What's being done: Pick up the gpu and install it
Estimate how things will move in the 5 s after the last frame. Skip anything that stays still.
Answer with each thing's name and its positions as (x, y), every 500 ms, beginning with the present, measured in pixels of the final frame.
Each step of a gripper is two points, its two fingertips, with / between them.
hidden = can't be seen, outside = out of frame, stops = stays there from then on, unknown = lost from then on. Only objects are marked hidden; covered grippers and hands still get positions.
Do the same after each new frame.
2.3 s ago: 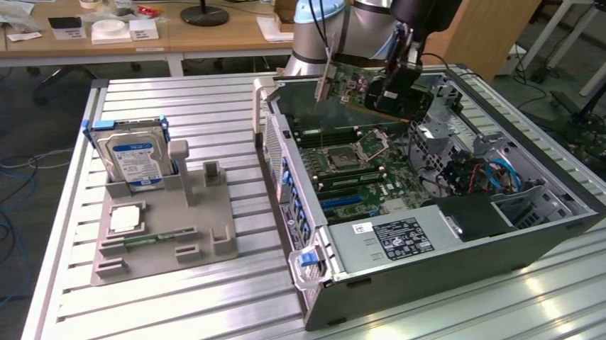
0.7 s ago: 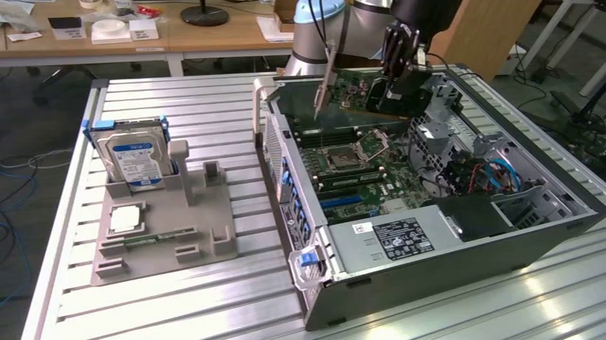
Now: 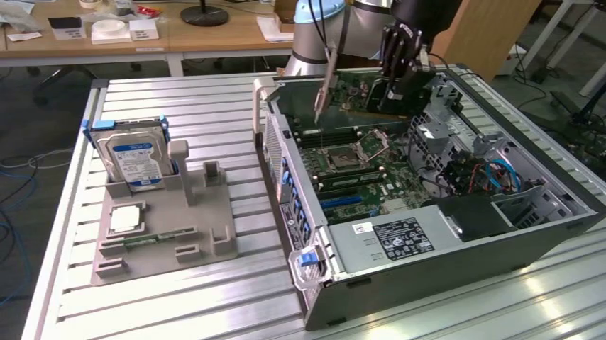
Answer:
graphics card: (376, 94) (376, 95) (376, 96) (376, 97) (377, 98) (377, 99) (376, 101) (376, 103) (375, 106) stops
gripper: (381, 102)/(385, 109) (381, 102)/(385, 109) (381, 102)/(386, 110) (381, 103)/(386, 110) (381, 103)/(387, 110) (381, 104)/(387, 112) (382, 107)/(388, 114) (382, 108)/(387, 115) (381, 112)/(386, 119) stops

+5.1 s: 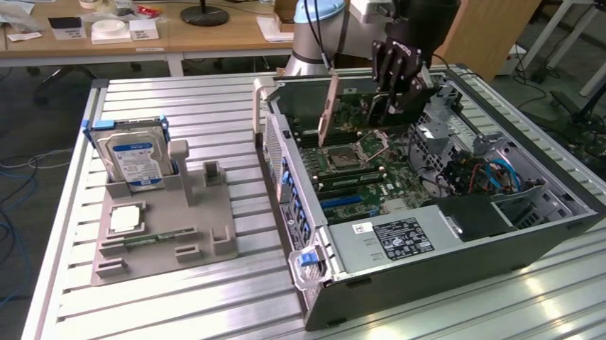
graphics card: (372, 110) (371, 113) (369, 117) (368, 120) (366, 124) (365, 127) (364, 130) (363, 133) (363, 135) stops
gripper: (379, 115)/(385, 123) (378, 117)/(383, 125) (377, 120)/(382, 128) (376, 124)/(381, 131) (375, 127)/(380, 135) (374, 130)/(379, 137) (373, 134)/(377, 141) (371, 138)/(376, 145) stops

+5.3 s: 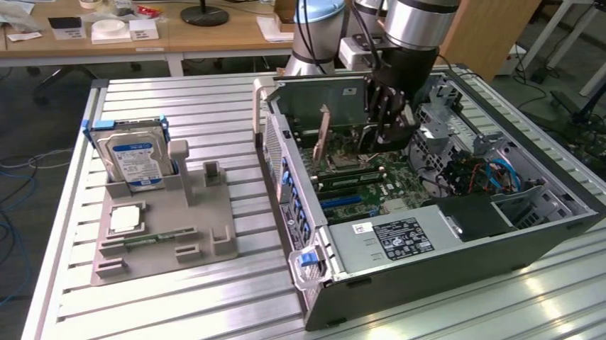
graphics card: (363, 140) (361, 143) (360, 145) (359, 148) (359, 151) (358, 154) (358, 157) (357, 160) (356, 162) (354, 164) (353, 167)
gripper: (371, 142)/(375, 150) (369, 146)/(374, 154) (369, 149)/(373, 156) (368, 152)/(372, 160) (368, 155)/(373, 162) (367, 158)/(371, 165) (367, 160)/(372, 167) (367, 162)/(371, 170) (365, 165)/(369, 173) (365, 167)/(369, 175) (362, 170)/(366, 178)

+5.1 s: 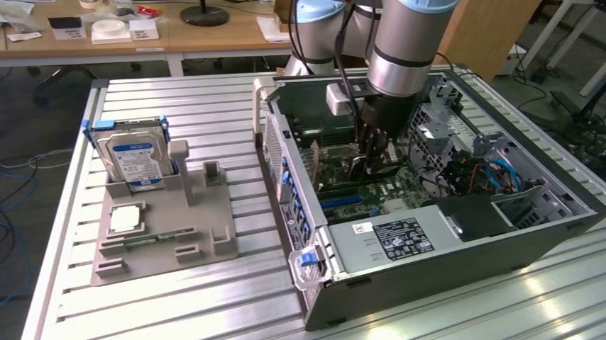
graphics card: (352, 167) (351, 170) (349, 172) (347, 175) (346, 178) (344, 181) (343, 183) (342, 185) stops
gripper: (362, 170)/(366, 178) (360, 173)/(364, 181) (359, 176)/(363, 184) (357, 179)/(361, 187) (355, 182)/(358, 190) (353, 185)/(357, 193) (352, 186)/(356, 194) (351, 187)/(355, 195) stops

